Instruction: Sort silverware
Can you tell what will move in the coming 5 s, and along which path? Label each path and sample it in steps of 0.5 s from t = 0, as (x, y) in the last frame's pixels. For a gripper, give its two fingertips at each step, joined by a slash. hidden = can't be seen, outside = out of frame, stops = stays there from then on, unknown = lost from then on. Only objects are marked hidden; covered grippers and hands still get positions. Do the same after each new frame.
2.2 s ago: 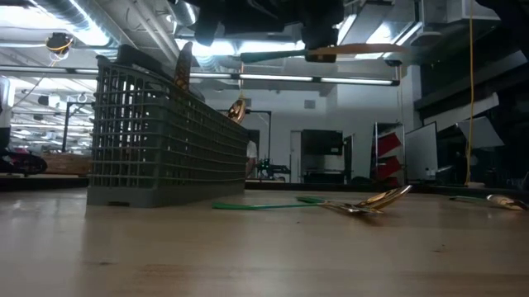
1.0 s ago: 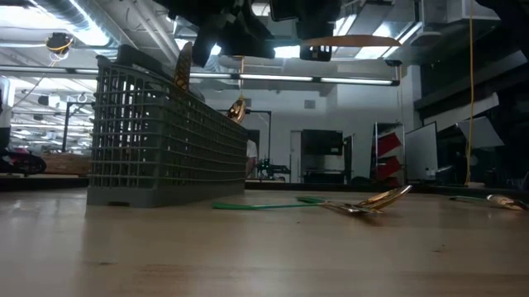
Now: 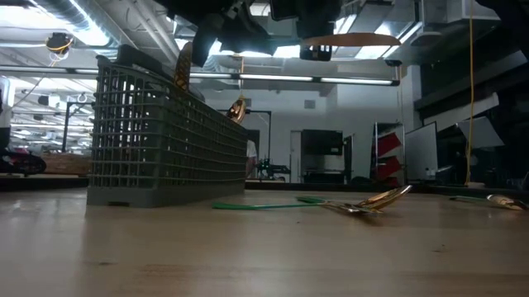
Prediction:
gold knife with green handle: (320, 41) (316, 40) hidden hidden hidden (203, 7) (198, 12) (199, 22) (202, 34) (203, 44) (194, 67)
robot's left gripper: (276, 46)/(275, 47) (273, 43)/(272, 44) outside outside outside (168, 20)/(169, 19) (185, 30)/(186, 30) (198, 51)/(199, 51) (201, 69)/(203, 69) (204, 87)/(206, 87) (204, 88)/(206, 88)
robot's right gripper: (306, 29)/(306, 35) (305, 18)/(305, 24) (329, 18)/(329, 21) (325, 17)/(325, 20) (266, 43)/(267, 46) (233, 3)/(234, 7) outside outside (209, 5)/(209, 10) (207, 13)/(207, 18) (210, 23)/(211, 27)

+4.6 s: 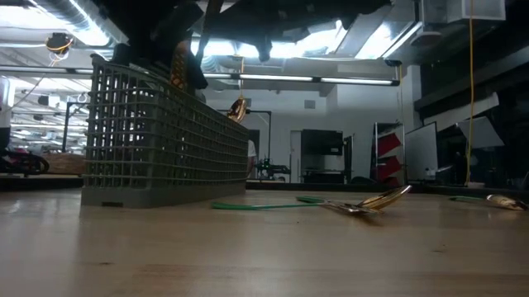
gold knife with green handle: (203, 46) (192, 73) (164, 103) (172, 107) stops
robot's left gripper: (204, 86)/(206, 86) (203, 87)/(206, 87) (192, 34)/(193, 31) outside outside outside outside outside outside outside outside
robot's right gripper: (207, 15)/(208, 20) (210, 23)/(211, 27) (217, 29)/(217, 33) (252, 34)/(252, 38) (274, 26)/(272, 32) outside outside outside outside outside outside

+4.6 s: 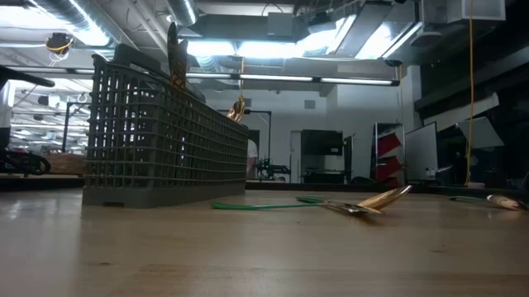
gold fork with green handle: hidden hidden hidden hidden hidden hidden hidden hidden (208, 101) (213, 115) (219, 132)
robot's left gripper: outside outside outside outside outside outside outside outside (190, 36)/(190, 36) (205, 69)/(203, 70) (208, 65)/(201, 72)
robot's right gripper: outside outside outside outside outside outside outside outside outside outside outside/(355, 3)

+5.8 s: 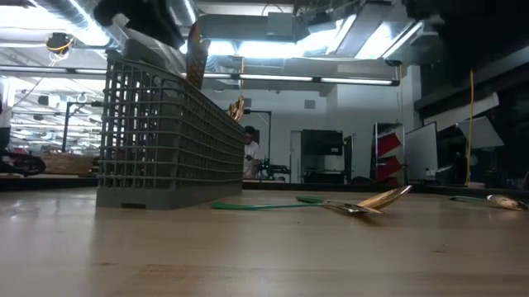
gold spoon with green handle: (489, 201) (489, 201) (489, 201) (485, 201) (479, 201) (456, 195) (409, 161) (358, 97) (320, 35) (311, 11) (311, 5)
robot's left gripper: (183, 44)/(180, 47) (173, 62)/(170, 63) (172, 64)/(169, 65) (173, 64)/(169, 66) (172, 65)/(169, 66) (172, 65)/(169, 66) (173, 63)/(170, 63) (162, 26)/(158, 24) outside outside (312, 7)/(322, 12)
robot's right gripper: (454, 79)/(457, 78) (480, 153)/(484, 152) (482, 192)/(487, 193) (479, 194)/(483, 194) (478, 194)/(479, 194) (453, 190)/(454, 190) (405, 167)/(405, 167) (328, 73)/(328, 73) (320, 16)/(320, 16) outside outside

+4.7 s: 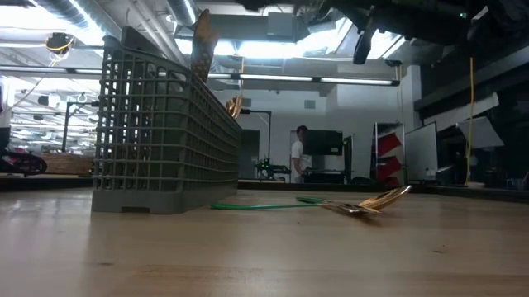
gold spoon with green handle: (311, 7) (311, 4) (311, 2) (309, 2) hidden hidden hidden hidden (187, 54) (207, 106) (213, 136)
robot's left gripper: outside (316, 6)/(326, 9) (320, 11)/(328, 12) (324, 12)/(324, 12) (315, 2)/(315, 2) outside outside outside (179, 52)/(182, 50) (189, 73)/(192, 70) (194, 54)/(196, 50)
robot's right gripper: outside outside outside outside outside outside (323, 12)/(320, 25) (322, 35)/(321, 47) (325, 52)/(323, 63) (328, 63)/(327, 74) (331, 57)/(329, 69)

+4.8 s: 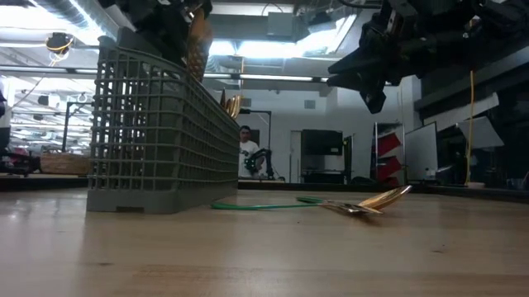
robot's left gripper: (187, 67)/(190, 64) (206, 27)/(207, 23) outside outside outside outside outside outside outside outside outside
robot's right gripper: (328, 63)/(327, 73) (343, 67)/(341, 80) (367, 85)/(365, 99) (388, 75)/(386, 90) (397, 63)/(397, 80) stops

